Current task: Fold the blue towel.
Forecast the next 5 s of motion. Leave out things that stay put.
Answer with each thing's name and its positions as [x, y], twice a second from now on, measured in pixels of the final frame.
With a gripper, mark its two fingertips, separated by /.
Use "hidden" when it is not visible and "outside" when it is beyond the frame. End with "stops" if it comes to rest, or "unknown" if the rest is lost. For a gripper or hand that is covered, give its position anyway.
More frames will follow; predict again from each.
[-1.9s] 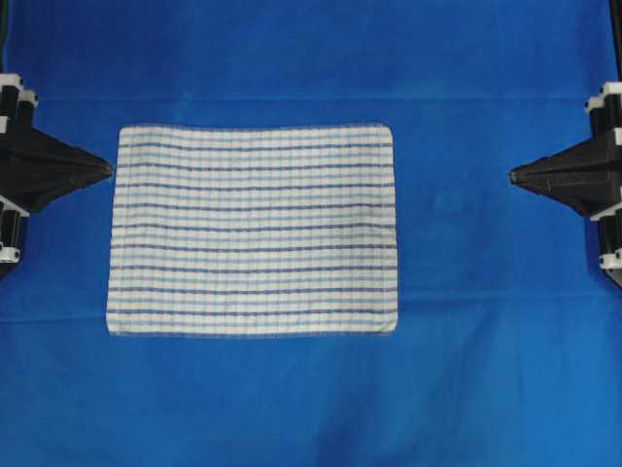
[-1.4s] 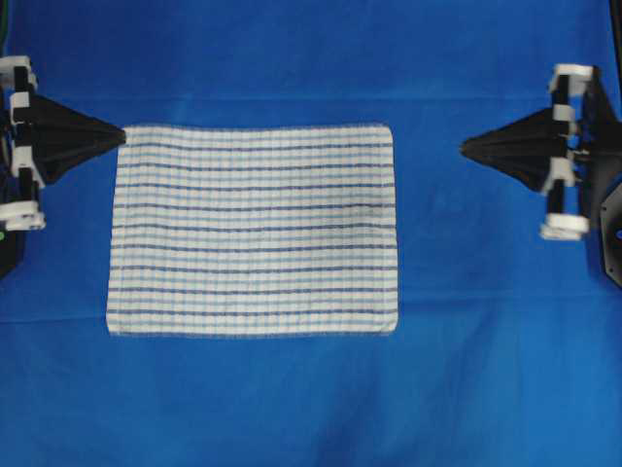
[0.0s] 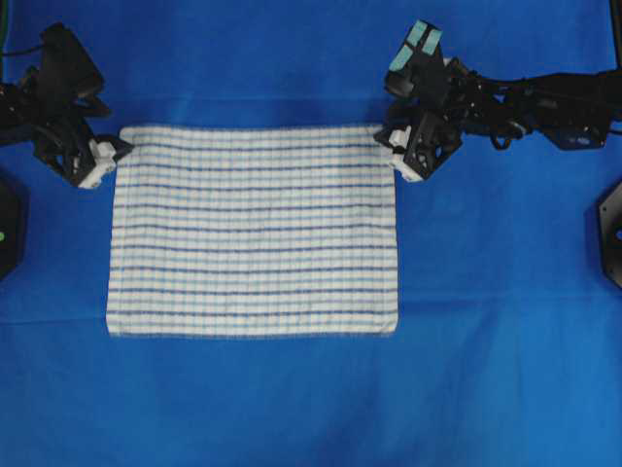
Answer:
blue-striped white towel: [253, 231] [253, 231] [253, 231] [253, 229] [253, 238] [253, 261] [252, 274] [252, 280] stops
robot's left gripper: [111, 110]/[136, 151] [124, 114]/[144, 146] [136, 137]/[138, 141] [137, 124]/[139, 129] [145, 163]/[146, 168] [137, 228]/[137, 233] [114, 283]/[113, 288] [115, 282]/[114, 290] [122, 236]/[117, 291] [121, 208]/[128, 257] [129, 215]/[137, 253]
robot's right gripper: [372, 147]/[393, 107] [373, 142]/[391, 110] [373, 141]/[381, 125] [372, 127]/[380, 111] [371, 160]/[377, 142] [388, 261]/[389, 240] [397, 305]/[395, 282] [395, 308]/[393, 282] [383, 281]/[387, 224] [373, 252]/[384, 201] [374, 254]/[385, 206]

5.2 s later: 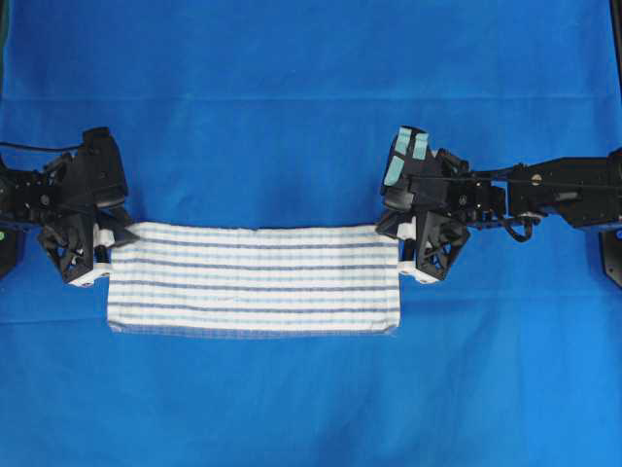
blue-striped white towel: [253, 281] [253, 281] [258, 251] [262, 211] [269, 193] [302, 179] [338, 172] [381, 177] [370, 183] [334, 188] [324, 185]
robot's left gripper: [132, 226]/[135, 241] [126, 235]/[127, 240] [129, 220]/[129, 226] [118, 210]/[119, 215] [159, 231]/[158, 237] [262, 272]/[261, 279] [357, 318]/[357, 324] [425, 320]/[425, 327] [360, 312]/[360, 318] [323, 312]/[323, 318] [301, 293]/[307, 339]
robot's right gripper: [377, 243]/[383, 216] [380, 237]/[384, 222] [384, 219]/[387, 201] [400, 202]/[402, 183] [382, 150]/[387, 131] [359, 64]/[367, 47] [333, 18]/[342, 0] [396, 22]/[406, 5] [351, 39]/[360, 23] [306, 34]/[314, 18] [303, 40]/[320, 5]

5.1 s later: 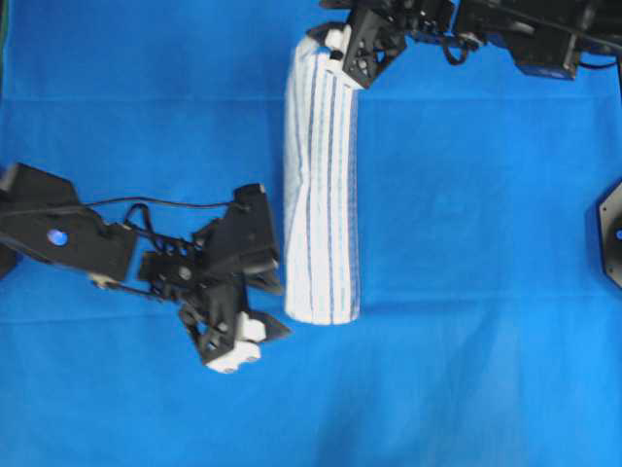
blue-striped white towel: [322, 185] [314, 186] [307, 187] [302, 188] [302, 188] [302, 188] [303, 188] [303, 186] [304, 180] [304, 200] [303, 229]
robot's left gripper: [284, 289]/[291, 335] [224, 226]/[226, 275] [173, 128]/[174, 185] [181, 92]/[190, 148] [222, 19]/[251, 65] [250, 25]/[279, 63] [270, 50]/[278, 62] [276, 60]/[280, 65] [278, 40]/[282, 45] [275, 91]/[277, 97] [262, 192]/[263, 199]
robot's right gripper: [302, 43]/outside [352, 49]/outside [404, 130]/[416, 64] [386, 123]/[401, 56] [345, 66]/[370, 14] [342, 71]/[368, 28] [343, 72]/[356, 49] [344, 72]/[352, 57] [344, 51]/[353, 36] [348, 98]/[356, 81] [354, 198]/[358, 178]

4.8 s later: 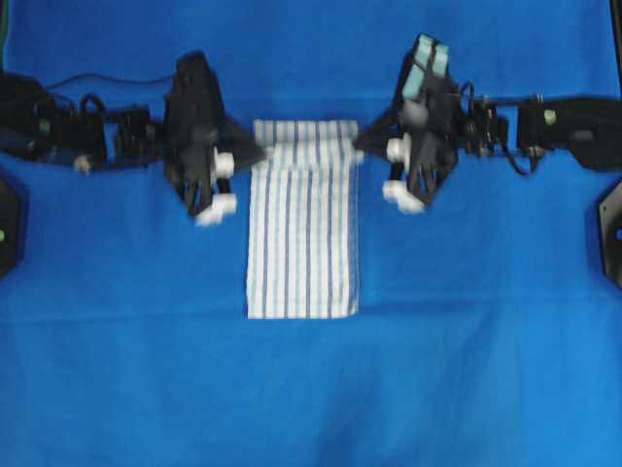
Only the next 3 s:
blue-striped white towel: [303, 220] [303, 241] [303, 248] stops
robot's left gripper: [269, 150]/[270, 157] [259, 241]/[259, 248] [256, 277]/[255, 284] [260, 271]/[258, 295] [244, 252]/[238, 303] [188, 215]/[175, 277] [101, 162]/[93, 225]
robot's right gripper: [353, 155]/[359, 137] [356, 251]/[356, 230] [356, 289]/[355, 268] [355, 299]/[354, 275] [356, 313]/[352, 254] [417, 257]/[413, 189] [510, 227]/[507, 157]

